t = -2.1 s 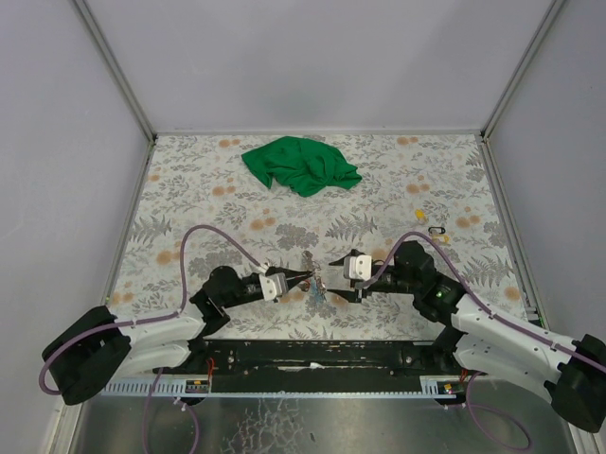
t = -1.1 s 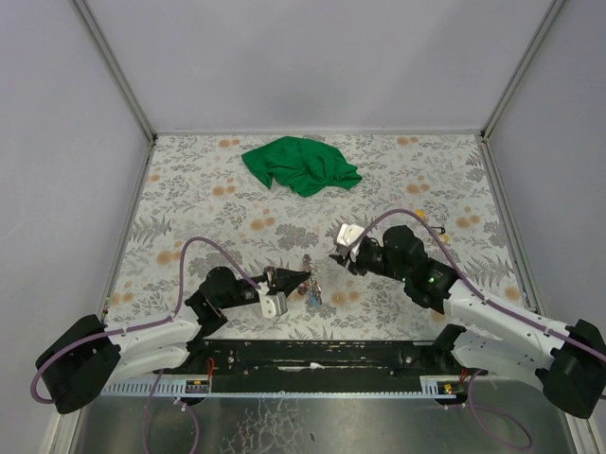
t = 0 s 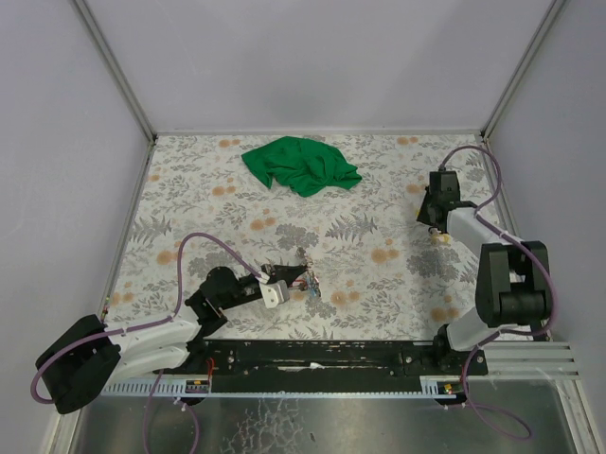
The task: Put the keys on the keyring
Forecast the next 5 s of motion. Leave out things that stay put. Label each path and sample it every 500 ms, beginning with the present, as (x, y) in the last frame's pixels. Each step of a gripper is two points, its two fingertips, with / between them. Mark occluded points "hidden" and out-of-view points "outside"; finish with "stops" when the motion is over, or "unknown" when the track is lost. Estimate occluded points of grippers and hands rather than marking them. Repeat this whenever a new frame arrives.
key with yellow tag: (419, 216) (419, 216) (410, 219) (375, 239) (352, 256) (338, 263) (334, 263) stops
robot's right gripper: (425, 217)/(432, 219) (425, 220)/(429, 221) (416, 218)/(416, 218) (376, 234)/(376, 234) (354, 252)/(354, 252) (339, 257)/(340, 257) (335, 243)/(344, 238) (337, 246)/(346, 241) (339, 260)/(344, 257) stops

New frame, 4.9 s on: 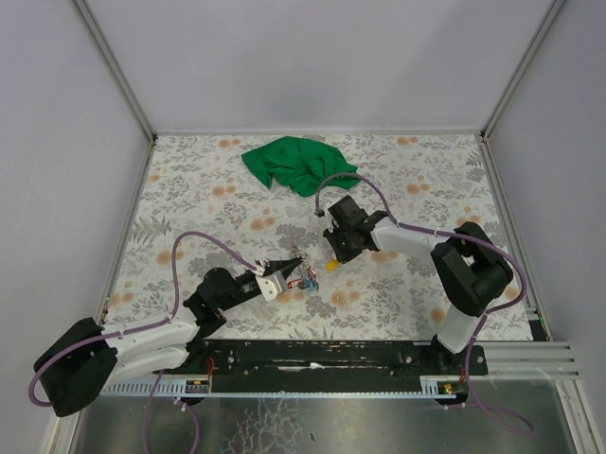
keyring with red and blue tagged keys: (307, 270) (307, 270) (306, 272) (306, 273) (307, 278) (307, 283) stops
key with yellow tag: (333, 263) (332, 262) (335, 259) (344, 249) (331, 267) hidden hidden hidden hidden hidden hidden
robot's left gripper: (303, 259)/(303, 259) (303, 259)/(303, 259) (303, 258)/(303, 258) (304, 259)/(304, 259) (308, 268)/(308, 268) stops
robot's right gripper: (339, 260)/(342, 258) (341, 261)/(342, 260) (345, 261)/(345, 261) (346, 243)/(346, 243) (339, 258)/(339, 258) (326, 272)/(326, 272) stops

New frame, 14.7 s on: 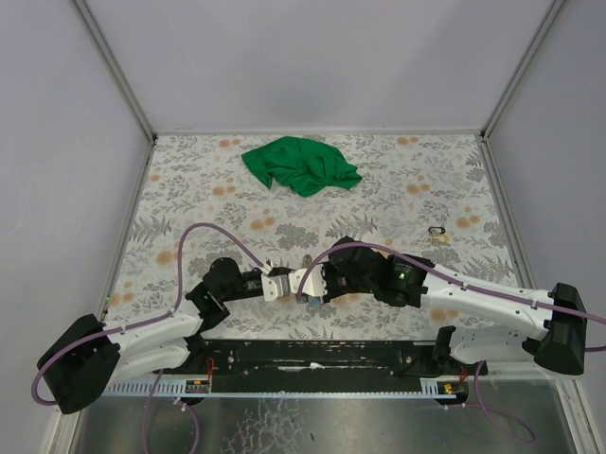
robot's right gripper: (320, 273)/(320, 273) (322, 272)/(321, 269) (324, 278)/(323, 270) (320, 276)/(319, 271) (319, 274)/(319, 274) (320, 274)/(320, 274) (321, 274)/(321, 274) (322, 273)/(322, 273) (321, 271)/(322, 263) stops

